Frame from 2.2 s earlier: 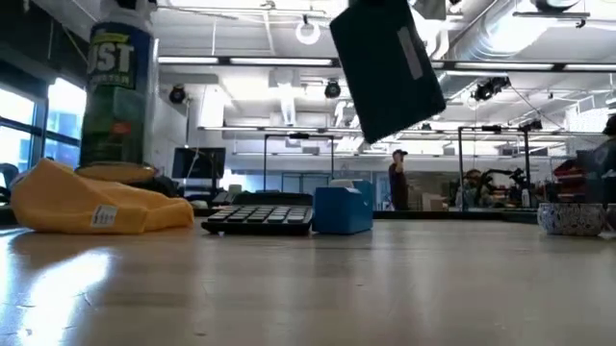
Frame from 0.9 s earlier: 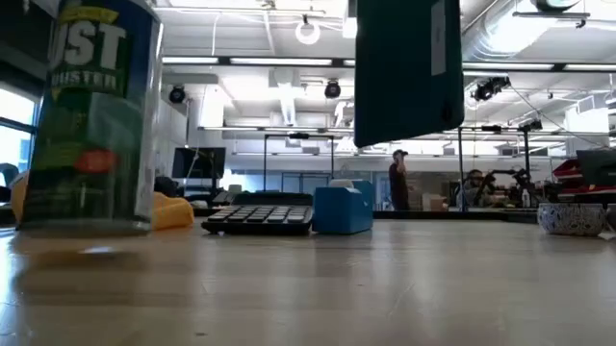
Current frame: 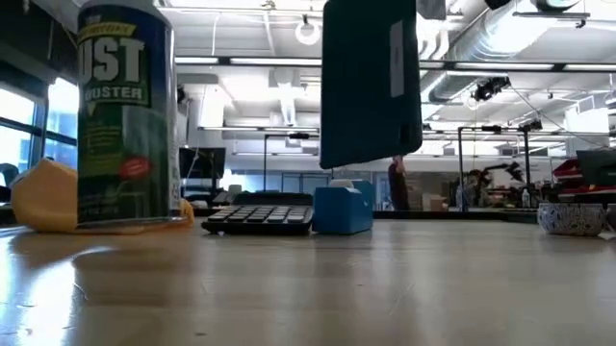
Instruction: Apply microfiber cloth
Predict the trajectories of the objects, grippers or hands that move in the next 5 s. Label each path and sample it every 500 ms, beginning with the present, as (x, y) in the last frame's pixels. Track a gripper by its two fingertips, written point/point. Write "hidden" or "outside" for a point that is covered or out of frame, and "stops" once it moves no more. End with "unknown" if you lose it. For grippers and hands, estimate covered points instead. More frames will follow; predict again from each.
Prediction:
green air duster can: (127, 102) (118, 105) (112, 118) (118, 120) stops
tablet in dark teal case: (371, 78) (370, 80) (371, 81) (371, 80) (365, 76) (364, 75) (364, 74) (359, 79) (358, 80) (354, 80) (347, 77)
right gripper: outside outside outside outside outside outside (343, 10)/(338, 7) (339, 16)/(334, 14) (337, 18)/(333, 15) (334, 19)/(329, 16) (328, 17)/(323, 14)

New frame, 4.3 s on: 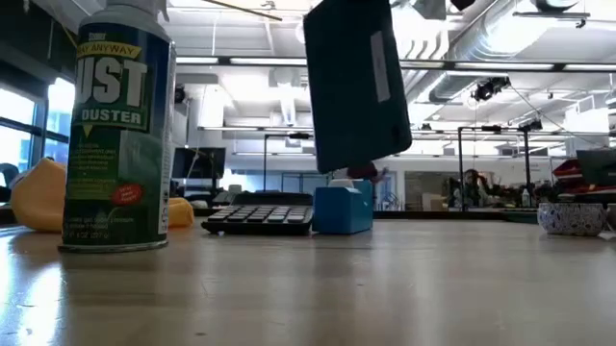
tablet in dark teal case: (357, 81) (350, 78) (342, 76) (337, 79) (332, 83) (327, 87) (328, 87) (339, 80) (353, 72) (351, 76) (346, 75)
right gripper: (337, 19)/(332, 16) (330, 17)/(326, 15) (324, 16)/(319, 13) (320, 20)/(315, 17) (317, 26)/(313, 24) (315, 33)/(310, 30) (316, 33)/(311, 30) (330, 25)/(325, 22) (348, 16)/(343, 14) stops

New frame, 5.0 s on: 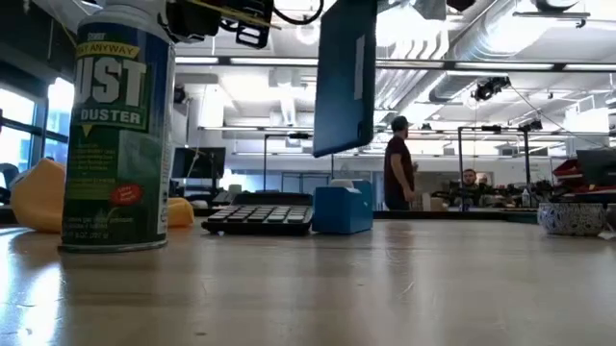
green air duster can: (119, 120) (118, 120) (117, 119) (116, 119) (116, 119) (115, 119) (115, 119) (115, 119) (123, 120) (133, 120) (135, 120)
tablet in dark teal case: (346, 75) (349, 66) (353, 56) (356, 47) (368, 28) (367, 28) (354, 37) (347, 52) (345, 53) (344, 58) (322, 62)
left gripper: (98, 8)/(160, 21) (101, 7)/(159, 20) (105, 6)/(158, 19) (108, 5)/(157, 17) (111, 2)/(156, 11) (112, 2)/(156, 8) (112, 2)/(156, 9) (112, 3)/(156, 13) (118, 4)/(164, 17) (127, 5)/(172, 14) (129, 2)/(172, 7)
right gripper: (349, 19)/(344, 17) outside outside outside outside outside (345, 45)/(338, 37) (356, 67)/(346, 55) (357, 71)/(347, 58) (354, 79)/(343, 65) (332, 90)/(322, 78)

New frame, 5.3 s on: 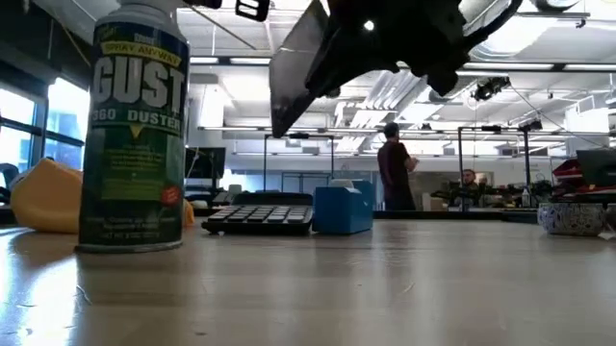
tablet in dark teal case: (306, 63) (306, 69) (305, 69) (301, 74) (297, 75) (292, 81) (298, 89) (305, 98) (325, 89) (367, 105) (456, 117)
left gripper: (129, 0)/(171, 3) (125, 2)/(173, 7) (119, 3)/(173, 10) (115, 5)/(172, 11) (111, 4)/(168, 11) (110, 4)/(167, 12) (110, 4)/(167, 12) (110, 4)/(168, 13) (107, 1)/(174, 3) outside (110, 6)/(189, 23)
right gripper: (317, 96)/(306, 86) (313, 99)/(302, 87) (312, 99)/(301, 88) (307, 103)/(295, 92) (304, 104)/(292, 92) (302, 105)/(291, 93) (318, 103)/(306, 90) (334, 102)/(320, 87) (338, 90)/(326, 79) (346, 85)/(340, 76) (403, 62)/(403, 54)

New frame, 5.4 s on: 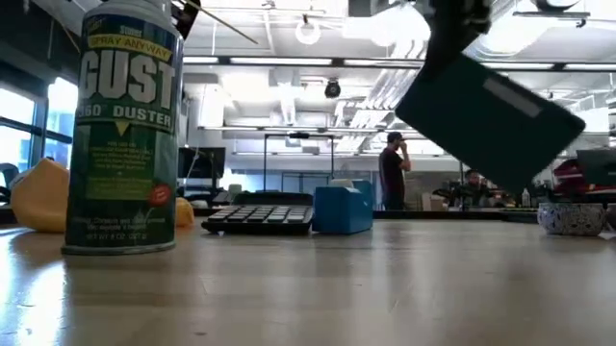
tablet in dark teal case: (490, 122) (439, 133) (438, 75) (438, 29) (437, 28) (436, 27) (405, 18) (356, 3) (322, 5) (288, 12) (283, 9)
orange microfiber cloth: (96, 200) (96, 200) (96, 200) (96, 200) (96, 203) (95, 206) (106, 195) (124, 177) (179, 13) hidden hidden
left gripper: (108, 12)/(181, 36) (106, 5)/(174, 22) outside outside outside (43, 192)/(96, 197) (53, 176)/(97, 181) (69, 149)/(98, 154) outside outside outside
right gripper: (423, 80)/(424, 71) (391, 99)/(392, 90) outside outside outside outside outside outside outside outside outside

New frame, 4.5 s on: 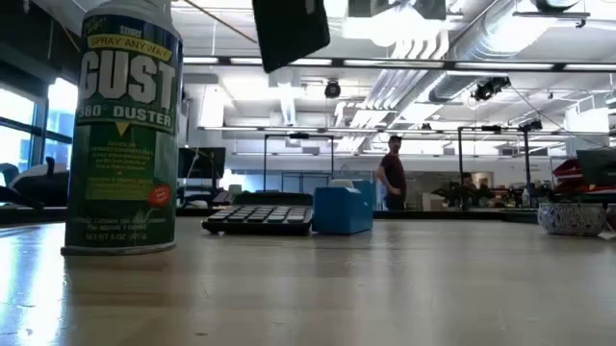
tablet in dark teal case: (288, 12) (283, 9) (278, 6) (302, 2) (320, 0) (319, 0) (307, 0) hidden hidden hidden (255, 0)

